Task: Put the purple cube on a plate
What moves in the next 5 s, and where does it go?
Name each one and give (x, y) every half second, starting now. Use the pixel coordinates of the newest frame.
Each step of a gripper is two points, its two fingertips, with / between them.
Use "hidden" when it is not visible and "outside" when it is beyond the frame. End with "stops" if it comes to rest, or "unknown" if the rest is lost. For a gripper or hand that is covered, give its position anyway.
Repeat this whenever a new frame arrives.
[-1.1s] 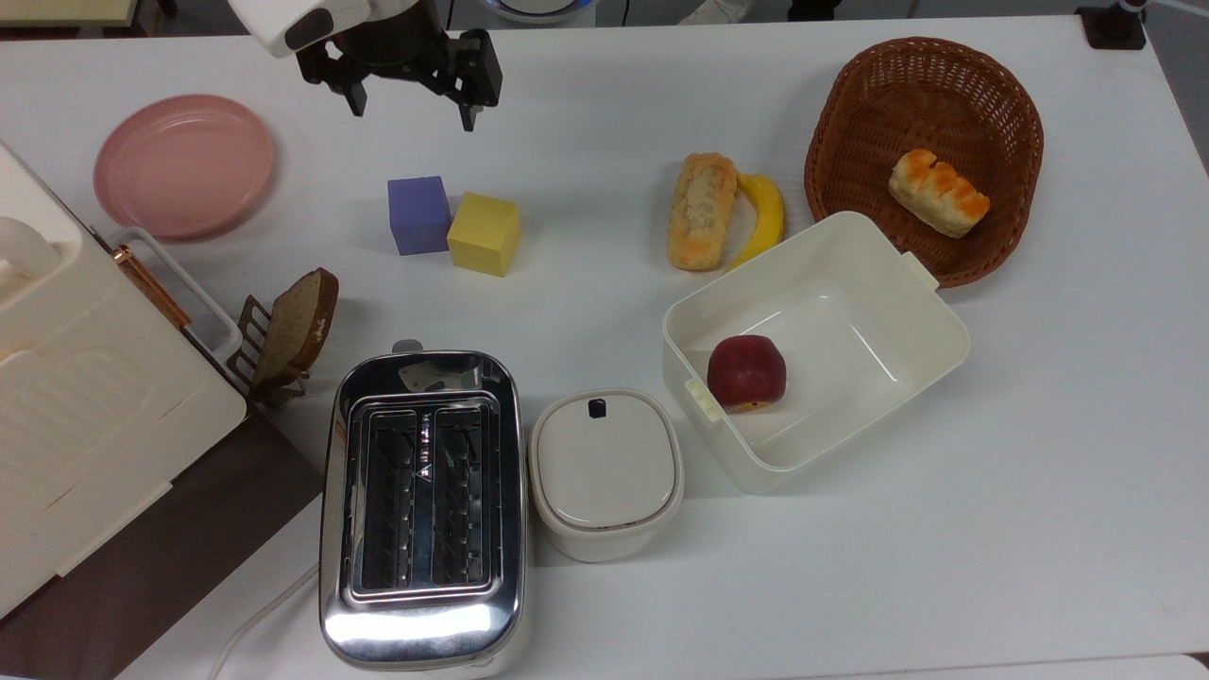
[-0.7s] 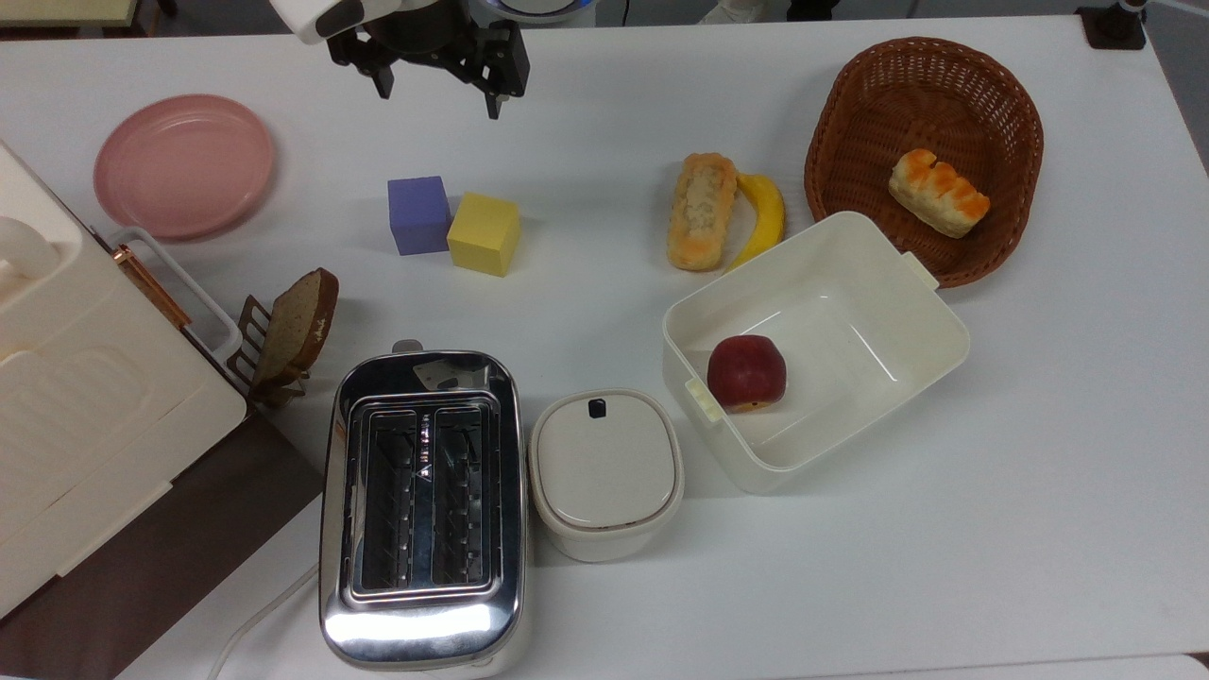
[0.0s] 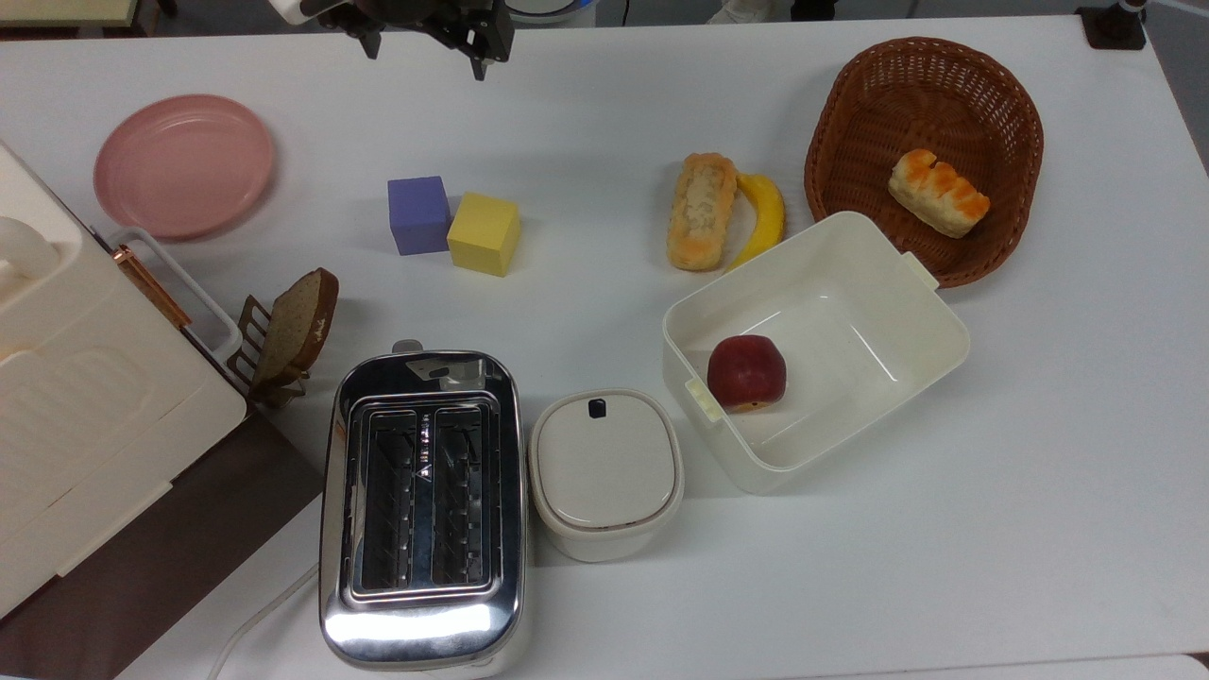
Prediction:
purple cube: (419, 215) (419, 215) (419, 215) (422, 219) (429, 219) (429, 219) (401, 223) (341, 229) (236, 172) (154, 131) (147, 139)
yellow cube: (484, 234) (484, 234) (484, 234) (484, 234) (489, 234) (488, 234) (468, 232) (457, 244) stops
gripper: (376, 51)/(474, 69) (320, 88)/(413, 97) (311, 167)/(396, 173) (330, 204)/(410, 207) (336, 188)/(418, 190) (398, 190)/(478, 186) (355, 192)/(434, 190) (308, 231)/(386, 229) (241, 190)/(296, 191) (104, 102)/(160, 100) (115, 132)/(197, 127)

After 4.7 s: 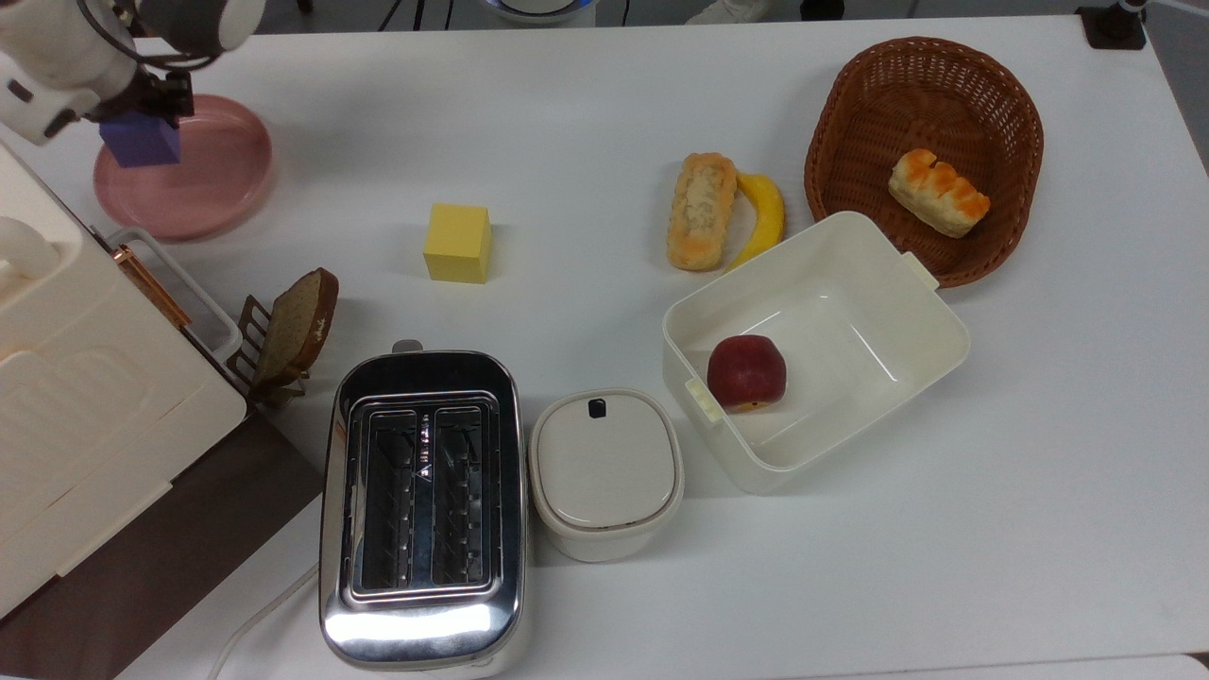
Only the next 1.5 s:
gripper: (119, 122)/(173, 120) (123, 141)/(207, 136) (246, 141)/(341, 155) (394, 137)/(490, 152)

